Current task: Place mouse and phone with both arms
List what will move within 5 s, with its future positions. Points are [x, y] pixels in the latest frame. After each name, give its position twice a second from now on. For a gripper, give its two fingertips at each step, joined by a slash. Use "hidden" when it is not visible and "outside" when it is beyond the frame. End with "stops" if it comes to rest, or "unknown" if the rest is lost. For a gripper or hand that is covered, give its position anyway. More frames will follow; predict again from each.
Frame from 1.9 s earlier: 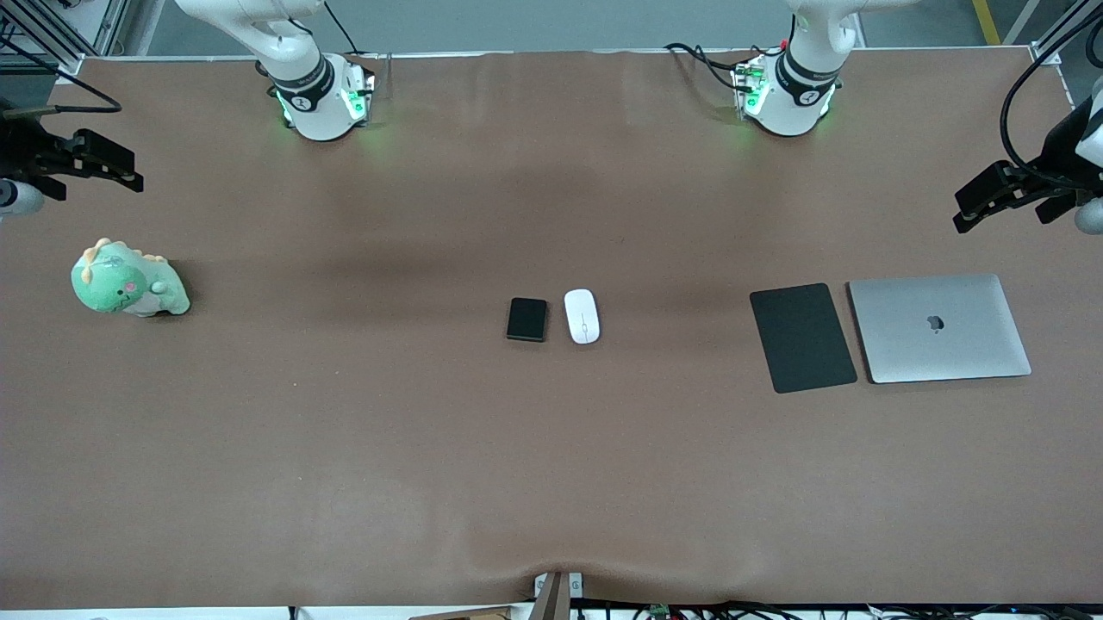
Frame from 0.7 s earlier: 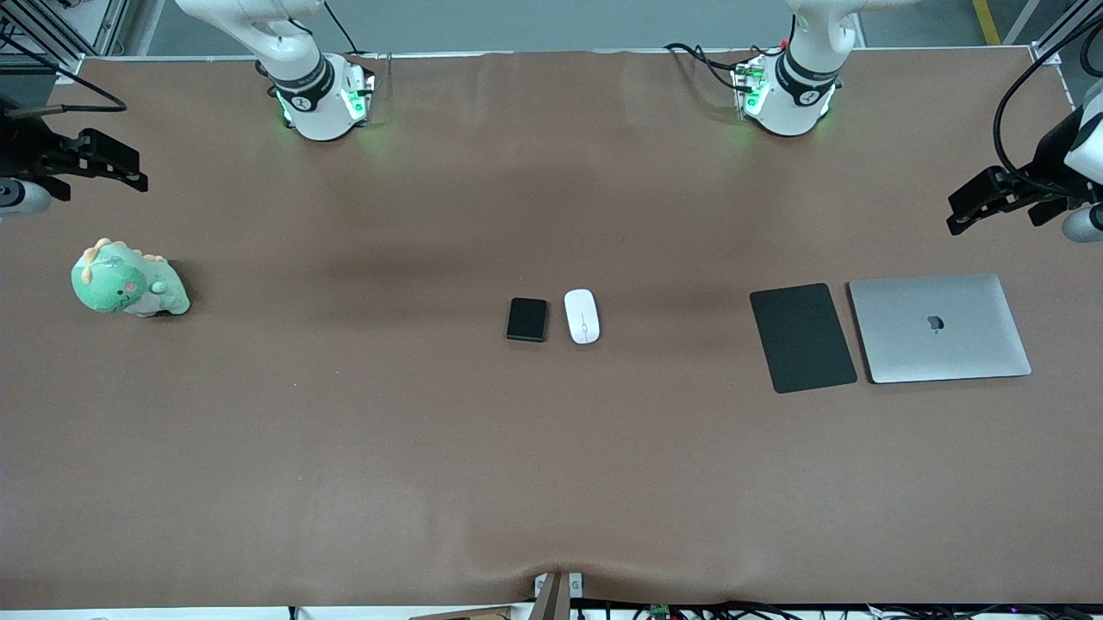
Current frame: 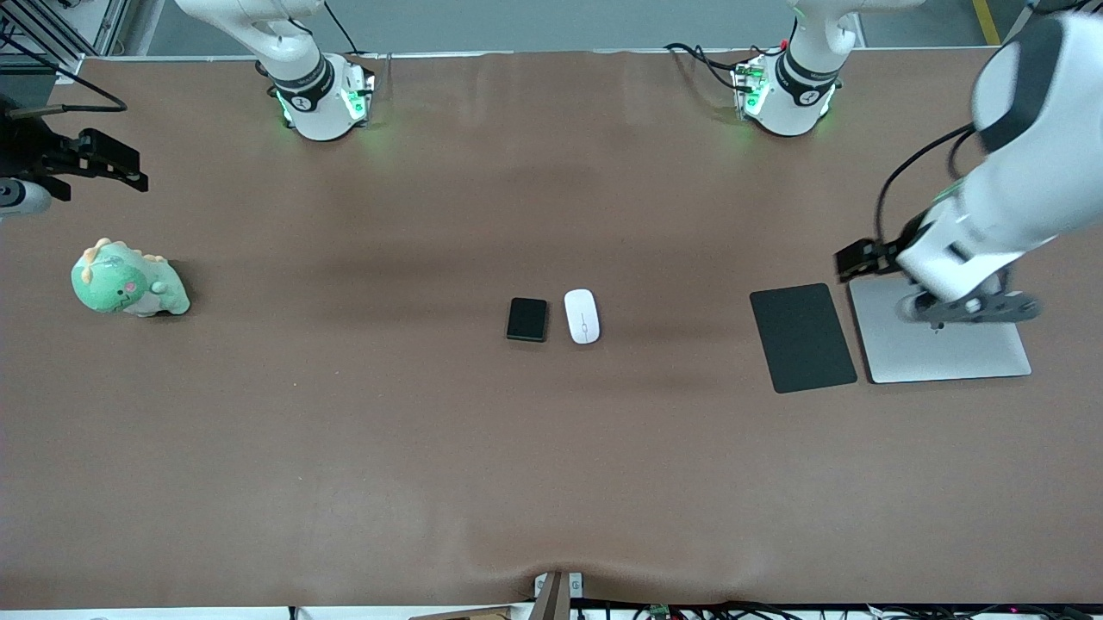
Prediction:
white computer mouse: [582, 315] [582, 315] [582, 315] hidden hidden hidden hidden hidden hidden [824, 332] [824, 331]
robot's left gripper: [838, 279]/[904, 280] [677, 326]/[731, 323] [603, 337]/[650, 330] [567, 328]/[612, 321] [558, 320]/[600, 311] [563, 319]/[598, 311] [573, 328]/[601, 321] [647, 345]/[679, 338] [736, 346]/[770, 342] [803, 336]/[836, 333] [811, 331]/[843, 328]
robot's right gripper: [73, 194]/[144, 185] [74, 194]/[145, 185] [73, 194]/[144, 185] [76, 195]/[147, 187] [76, 202]/[146, 194] [100, 224]/[166, 215] [139, 250]/[199, 240] [183, 273]/[242, 262] [244, 281]/[303, 277] [294, 290]/[351, 289] [357, 298]/[412, 298]

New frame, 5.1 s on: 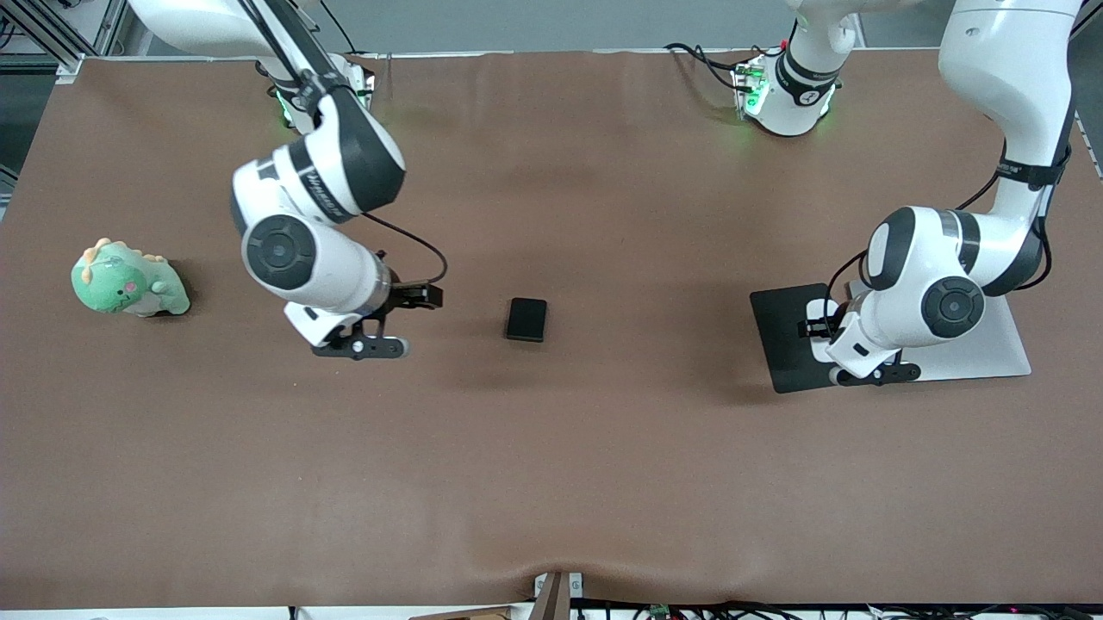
white computer mouse: [824, 331] [819, 332] [809, 333] [795, 328] [794, 328] [798, 333] [802, 339] stops
small black phone: [527, 319] [527, 319] [527, 319] [527, 319] [527, 319] [527, 319] [527, 319] [527, 319] [524, 321] [487, 323] [427, 326]
robot's left gripper: [808, 331]/[840, 328] [801, 333]/[832, 331] [800, 333]/[832, 336] [772, 324]/[803, 329] [793, 330]/[823, 332] [795, 336]/[823, 337] [788, 339]/[818, 341] [812, 351]/[860, 353] [957, 329]/[1027, 325] [1001, 235]/[1084, 229] [977, 200]/[1056, 194]
robot's right gripper: [377, 302]/[430, 302] [432, 306]/[482, 306] [457, 312]/[504, 312] [484, 311]/[529, 312] [499, 316]/[542, 319] [502, 319]/[544, 324] [506, 319]/[549, 325] [511, 318]/[553, 323] [512, 319]/[547, 323] [483, 322]/[519, 327] [417, 320]/[456, 330]

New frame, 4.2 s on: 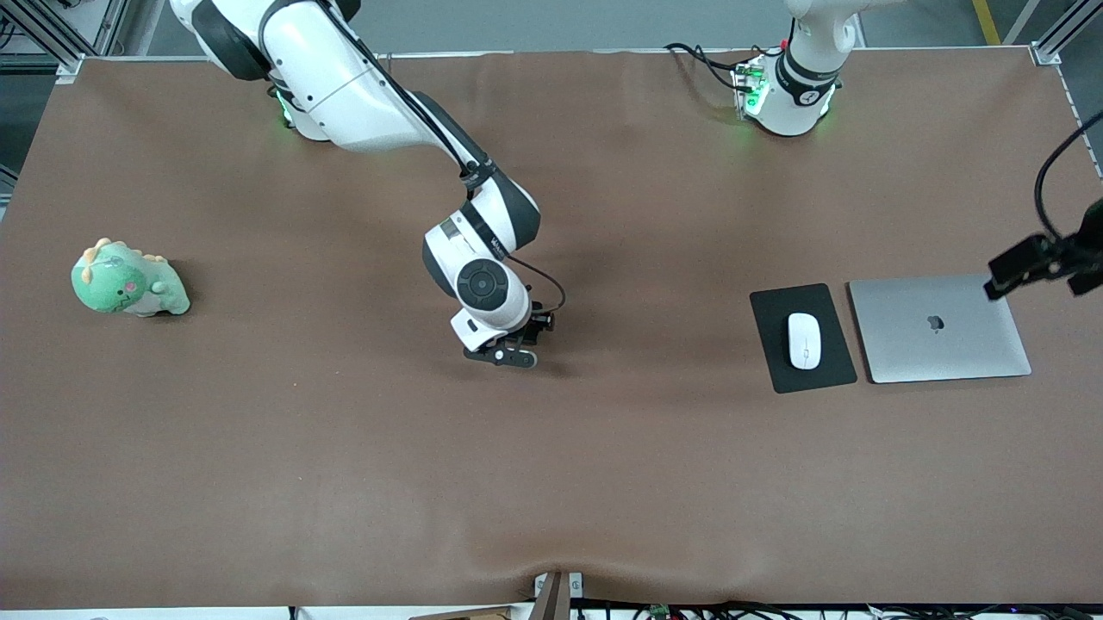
small black phone: [522, 322] [461, 324] [400, 327] [340, 329] [308, 324] [276, 318] [246, 312] [241, 305] stops
robot's left gripper: [990, 297]/[1068, 292] [988, 216]/[1069, 209] [975, 199]/[1053, 194] [976, 201]/[1054, 195] [978, 200]/[1056, 194] [980, 198]/[1058, 192] [966, 198]/[1043, 193] [946, 203]/[1022, 200] [943, 204]/[1020, 201] [947, 208]/[1024, 205] [951, 207]/[1029, 205]
robot's right gripper: [505, 319]/[540, 324] [454, 320]/[492, 327] [388, 320]/[428, 329] [320, 327]/[360, 335] [257, 330]/[297, 335] [241, 322]/[279, 325] [226, 311]/[261, 312] [225, 306]/[259, 308] [221, 300]/[255, 302] [226, 297]/[260, 299] [216, 296]/[257, 298]

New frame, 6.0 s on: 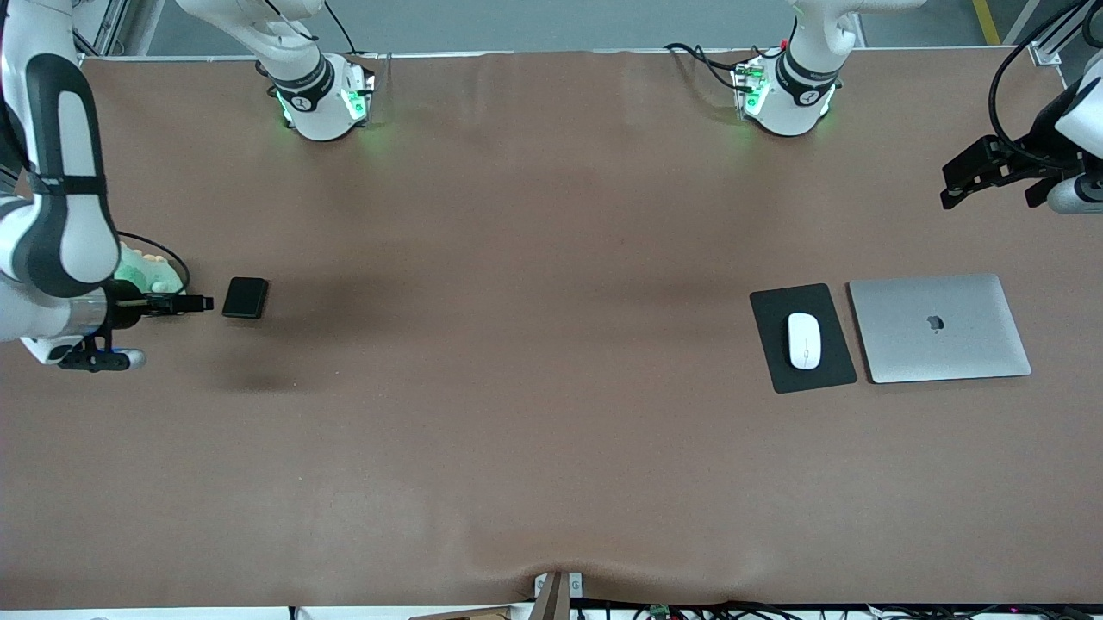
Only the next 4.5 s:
robot's left gripper: [947, 203]/[1025, 201] [943, 199]/[1020, 197] [947, 186]/[1026, 184] [953, 177]/[1033, 174] [957, 168]/[1038, 166] [960, 164]/[1042, 162] [959, 168]/[1039, 165] stops
robot's right gripper: [168, 303]/[211, 303] [113, 320]/[163, 312] [80, 301]/[134, 287] [30, 235]/[97, 215] [38, 183]/[117, 168] [31, 170]/[109, 159] stops

